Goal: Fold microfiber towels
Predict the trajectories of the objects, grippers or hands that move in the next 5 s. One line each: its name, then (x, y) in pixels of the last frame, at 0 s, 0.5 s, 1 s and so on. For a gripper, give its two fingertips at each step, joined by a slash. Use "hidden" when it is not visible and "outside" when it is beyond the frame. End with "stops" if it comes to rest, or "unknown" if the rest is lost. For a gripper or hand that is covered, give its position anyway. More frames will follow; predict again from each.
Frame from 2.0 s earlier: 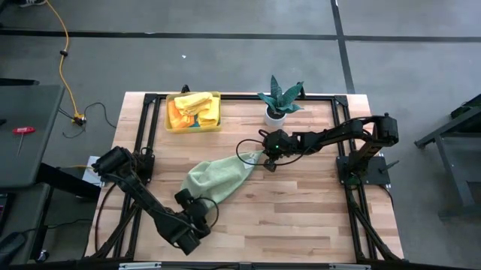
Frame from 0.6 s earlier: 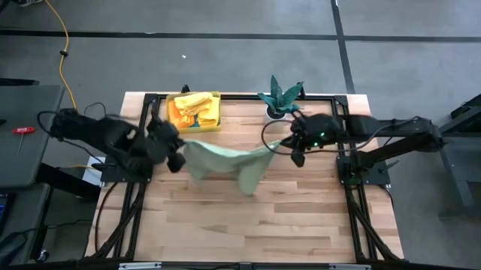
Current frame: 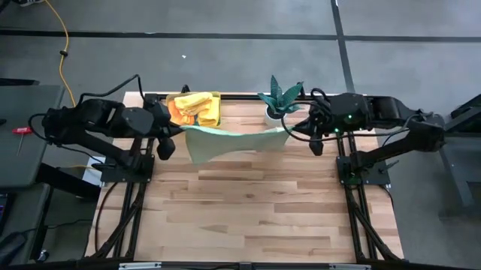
light green microfiber towel: (232, 142) (237, 172) (243, 200) (248, 213) (245, 197) (244, 185) (246, 184) (248, 182) (248, 185) stops
robot's left gripper: (184, 129)/(184, 129) (185, 148)/(185, 148) (181, 201)/(181, 201) (192, 183)/(192, 183) (203, 160)/(203, 160) (206, 145)/(206, 145) (208, 145)/(208, 145) (206, 169)/(206, 169) (203, 185)/(203, 185) (204, 192)/(204, 193) (202, 196)/(203, 201)
robot's right gripper: (293, 129)/(293, 129) (300, 156)/(300, 156) (315, 194)/(315, 194) (306, 182)/(306, 182) (299, 165)/(299, 165) (297, 144)/(297, 144) (296, 142)/(296, 142) (299, 169)/(299, 169) (299, 183)/(299, 183) (299, 186)/(299, 186) (299, 185)/(302, 180)

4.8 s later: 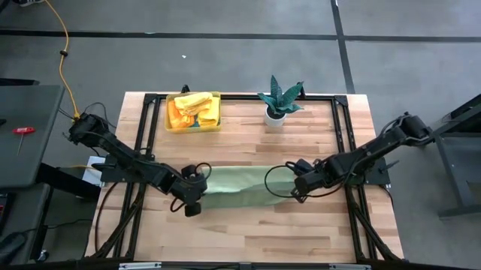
light green microfiber towel: (248, 187) (248, 186) (248, 186) (248, 186) (251, 185) (257, 185) (278, 183) (279, 182) (268, 183) (264, 183) (262, 184)
robot's left gripper: (204, 193)/(205, 195) (199, 199)/(198, 209) (200, 180)/(201, 189) (211, 184)/(210, 191) (210, 184)/(210, 191) (210, 184)/(209, 191) (210, 182)/(210, 190) (211, 174)/(212, 182) (214, 178)/(216, 185) (221, 181)/(223, 188) (225, 185)/(227, 192)
robot's right gripper: (298, 184)/(299, 183) (301, 186)/(306, 176) (302, 186)/(309, 179) (291, 178)/(299, 177) (284, 182)/(292, 181) (286, 177)/(287, 177) (318, 170)/(318, 170) (304, 168)/(304, 168) (275, 174)/(275, 174) (259, 174)/(259, 174) (257, 173)/(257, 173)

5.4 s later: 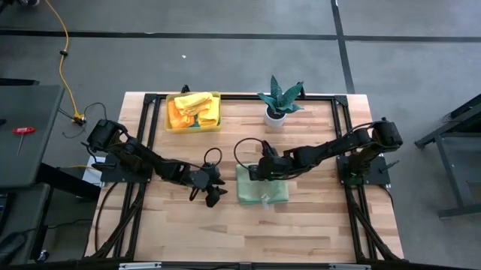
light green microfiber towel: (262, 184) (262, 184) (262, 183) (262, 183) (263, 183) (266, 183) (271, 183) (276, 182) (276, 184) (273, 186) (270, 189)
robot's left gripper: (225, 185)/(227, 192) (225, 186)/(227, 193) (227, 185)/(228, 192) (228, 180)/(229, 188) (228, 179)/(229, 187) (226, 179)/(227, 187) (226, 176)/(228, 183) stops
robot's right gripper: (255, 176)/(257, 176) (246, 164)/(253, 164) (279, 178)/(287, 175) (280, 181)/(287, 181) (277, 182)/(283, 182) (301, 179)/(301, 179) (310, 172)/(310, 172) (287, 178)/(287, 178) (274, 185)/(274, 185) (260, 204)/(265, 198) (264, 204)/(268, 196)

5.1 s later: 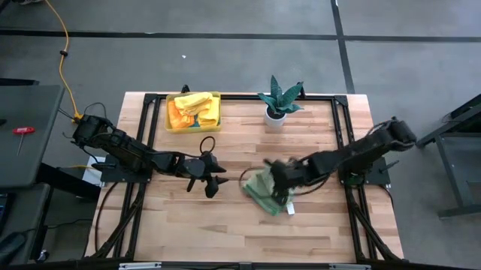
light green microfiber towel: (269, 189) (269, 190) (268, 192) (264, 195) (258, 199) (256, 200) (256, 200) (242, 194) (227, 168) (224, 162) (225, 163)
robot's left gripper: (226, 172)/(228, 180) (226, 172)/(228, 180) (226, 170)/(228, 178) (226, 170)/(228, 177) (226, 169)/(228, 177) (231, 174)/(232, 182) (253, 195)/(253, 195) (232, 191)/(232, 191) (221, 163)/(221, 163) (222, 149)/(222, 149) (206, 169)/(207, 170)
robot's right gripper: (272, 191)/(276, 183) (275, 168)/(276, 168) (267, 181)/(267, 181) (259, 196)/(259, 196) (243, 201)/(243, 201) (272, 182)/(272, 182) (299, 173)/(299, 173) (302, 171)/(302, 171) (296, 172)/(296, 172) stops

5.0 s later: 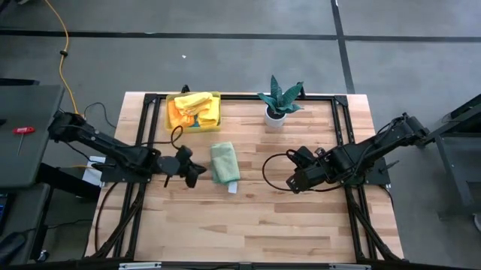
light green microfiber towel: (225, 163) (225, 163) (225, 163) (229, 161) (232, 155) (209, 120) (192, 103) (193, 107) (188, 112) stops
robot's left gripper: (206, 169)/(207, 170) (204, 161)/(212, 165) (211, 163)/(221, 164) (220, 162)/(228, 162) (231, 153)/(231, 153) (208, 119)/(208, 119) (190, 101)/(190, 101) (190, 106)/(190, 106) (183, 108)/(185, 109) (179, 100)/(187, 103) (186, 101)/(189, 103)
robot's right gripper: (295, 170)/(295, 170) (295, 170)/(295, 170) (294, 169)/(294, 169) (292, 169)/(292, 169) (292, 169)/(292, 169) (290, 169)/(290, 169) (286, 171)/(286, 171) stops

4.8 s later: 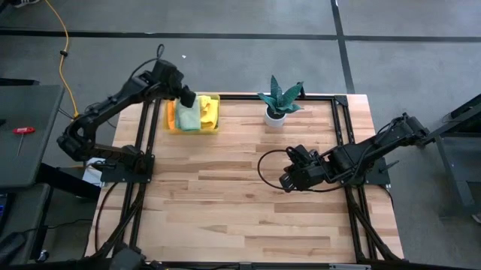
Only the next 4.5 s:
robot's left gripper: (182, 91)/(190, 95) (180, 109)/(180, 109) (182, 114)/(182, 114) (187, 90)/(187, 90) (192, 126)/(192, 126) (190, 135)/(190, 135) (190, 136)/(190, 136) (192, 134)/(192, 134) (190, 141)/(190, 141) (195, 150)/(195, 150)
robot's right gripper: (285, 169)/(285, 169) (284, 167)/(284, 167) (280, 167)/(280, 167) (276, 158)/(276, 158) (274, 139)/(274, 139) (278, 139)/(278, 139) (272, 134)/(272, 134) (273, 130)/(273, 130) (274, 135)/(274, 135) (276, 139)/(276, 139)

